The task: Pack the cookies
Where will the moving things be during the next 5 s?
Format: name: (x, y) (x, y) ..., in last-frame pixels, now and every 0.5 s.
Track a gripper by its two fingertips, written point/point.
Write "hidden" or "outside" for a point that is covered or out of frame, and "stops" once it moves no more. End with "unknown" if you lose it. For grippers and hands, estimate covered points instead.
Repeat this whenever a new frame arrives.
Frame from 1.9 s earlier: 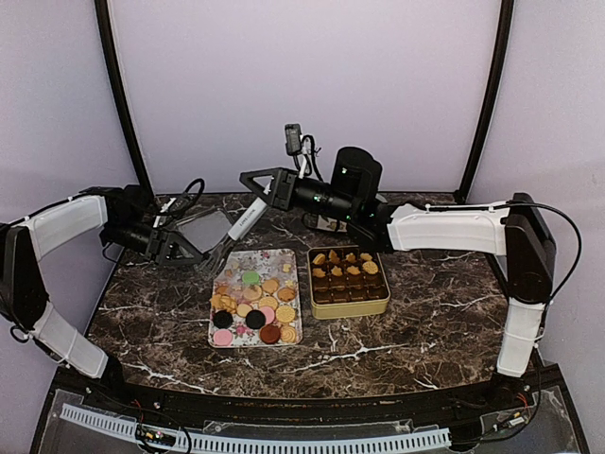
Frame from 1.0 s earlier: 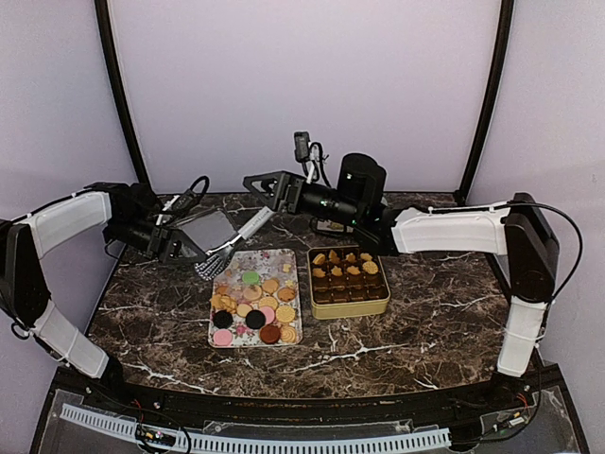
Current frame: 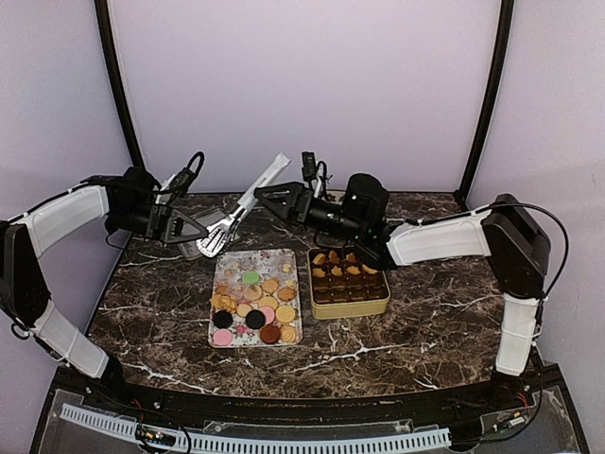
white-handled metal tongs: (241, 208) (241, 207) (241, 206) (246, 207) (255, 210) (263, 223) (262, 246) (260, 258) (260, 255) (260, 255) (257, 259)
robot's left gripper: (208, 233)/(208, 233) (208, 233)/(208, 233) (209, 233)/(209, 233) (210, 233)/(210, 233) (213, 240)/(210, 242) (186, 238)/(192, 240) (175, 249)/(183, 248) (173, 248)/(182, 248) (173, 249)/(181, 250) (177, 244)/(183, 244) (181, 237)/(187, 238)
robot's right gripper: (256, 192)/(264, 201) (247, 187)/(249, 197) (242, 185)/(244, 195) (242, 190)/(243, 196) (246, 195)/(251, 197) (250, 224)/(261, 221) (247, 252)/(263, 243) (248, 257)/(264, 248) (247, 249)/(263, 241) (248, 248)/(265, 239) (246, 236)/(267, 226)

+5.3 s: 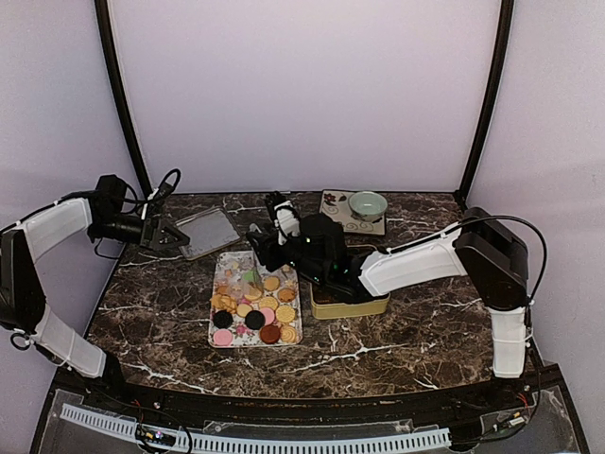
white-handled metal tongs: (255, 262) (244, 253) (239, 251) (240, 251) (248, 250) (260, 219) (265, 196) (263, 196) (261, 200) (261, 201) (267, 204)
robot's left gripper: (184, 240)/(189, 241) (196, 246)/(201, 249) (212, 244)/(222, 248) (227, 250)/(232, 253) (228, 253)/(228, 253) (232, 246)/(232, 246) (242, 203)/(242, 203) (239, 220)/(239, 220) (238, 221)/(238, 221) (237, 223)/(237, 223) (238, 225)/(236, 227)
robot's right gripper: (248, 233)/(264, 225) (258, 219)/(274, 215) (272, 240)/(287, 237) (296, 220)/(312, 220) (298, 227)/(313, 227) (293, 223)/(315, 223) (283, 205)/(299, 210) (275, 176)/(281, 182) (278, 176)/(276, 182) (270, 181)/(267, 186) (272, 185)/(272, 188)

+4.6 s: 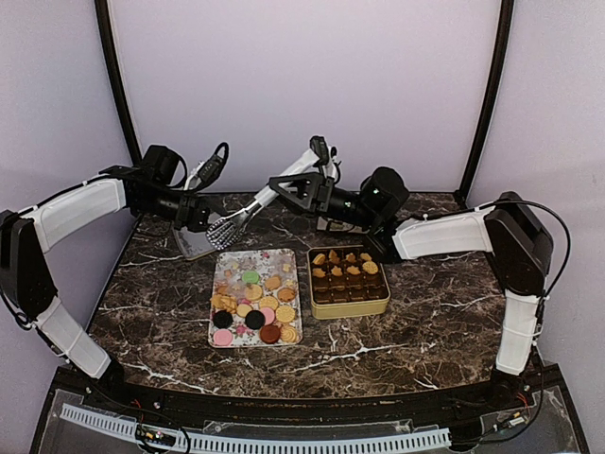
white-handled metal tongs: (261, 201) (268, 204) (281, 213) (277, 242) (273, 254) (270, 256) (278, 254) (302, 237) (307, 240) (280, 267) (274, 276)
round tan cookie: (273, 282) (273, 282) (273, 282) (273, 282) (272, 283) (270, 284) (272, 291) (277, 313) (279, 324) stops
robot's left gripper: (237, 224)/(237, 224) (237, 225)/(236, 228) (188, 215)/(202, 216) (164, 236)/(183, 237) stops
robot's right gripper: (270, 182)/(267, 186) (274, 187)/(275, 190) (280, 198)/(288, 198) (263, 242)/(278, 235) (264, 247)/(280, 240) (260, 251)/(276, 243) (261, 254)/(272, 248) (280, 213)/(291, 209) (305, 232)/(314, 228) (269, 260)/(278, 255) (261, 271)/(274, 263)

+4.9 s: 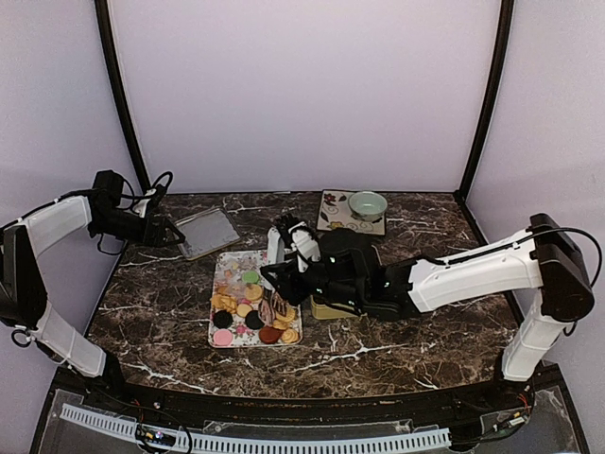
white-handled metal tongs: (273, 275) (277, 280) (278, 282) (287, 268) (299, 252) (324, 229) (321, 239) (317, 240) (306, 223) (270, 251) (261, 263)
round tan cookie: (279, 324) (281, 324) (282, 323) (287, 308) (297, 290) (321, 269) (322, 277) (321, 285) (321, 285) (321, 285) hidden
robot's right gripper: (261, 269)/(275, 261) (265, 273)/(275, 267) (267, 277)/(279, 268) (273, 276)/(281, 270) (294, 237)/(302, 232) (317, 218)/(326, 213) (314, 232)/(322, 226) (309, 234)/(321, 226) (292, 212)/(304, 204) (258, 249)/(269, 241) (248, 263)/(260, 254)

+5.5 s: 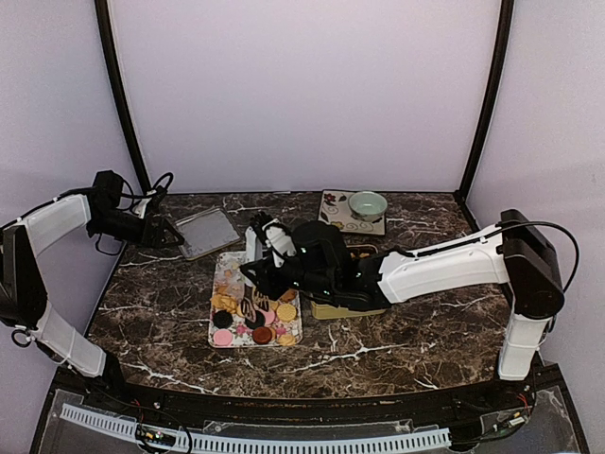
white-handled metal tongs: (252, 274) (253, 282) (253, 281) (242, 292) (233, 300) (233, 303) (233, 305) (253, 284) (280, 256) (280, 256) (271, 265)
black sandwich cookie: (255, 320) (249, 329) (245, 334) (245, 334) (246, 332) (247, 330) (248, 327) (250, 324) (254, 319) stops
robot's right gripper: (241, 268)/(254, 259) (244, 277)/(252, 271) (244, 276)/(250, 271) (230, 291)/(243, 279) (219, 298)/(231, 285) (222, 302)/(234, 288) (223, 300)/(232, 289) (234, 276)/(244, 267) (282, 242)/(291, 236) (262, 265)/(269, 261) (255, 264)/(265, 260)

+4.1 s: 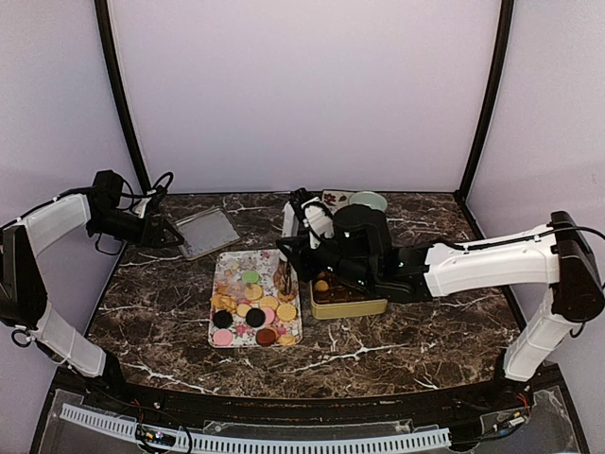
white-handled metal tongs: (287, 249) (278, 258) (268, 268) (260, 276) (263, 276) (266, 275) (265, 275) (262, 278) (264, 278) (263, 282) (260, 284)
black sandwich cookie: (255, 318) (254, 319) (253, 320) (251, 321) (252, 320) (253, 318) (253, 317) (252, 321) (251, 322) (247, 326) (242, 330)
robot's right gripper: (277, 242)/(286, 237) (258, 265)/(266, 261) (255, 263)/(266, 259) (253, 264)/(267, 258) (258, 262)/(271, 257) (260, 261)/(273, 256) (258, 263)/(272, 257) (255, 265)/(268, 258) (259, 262)/(272, 257) (258, 267)/(270, 264) (255, 271)/(265, 269)

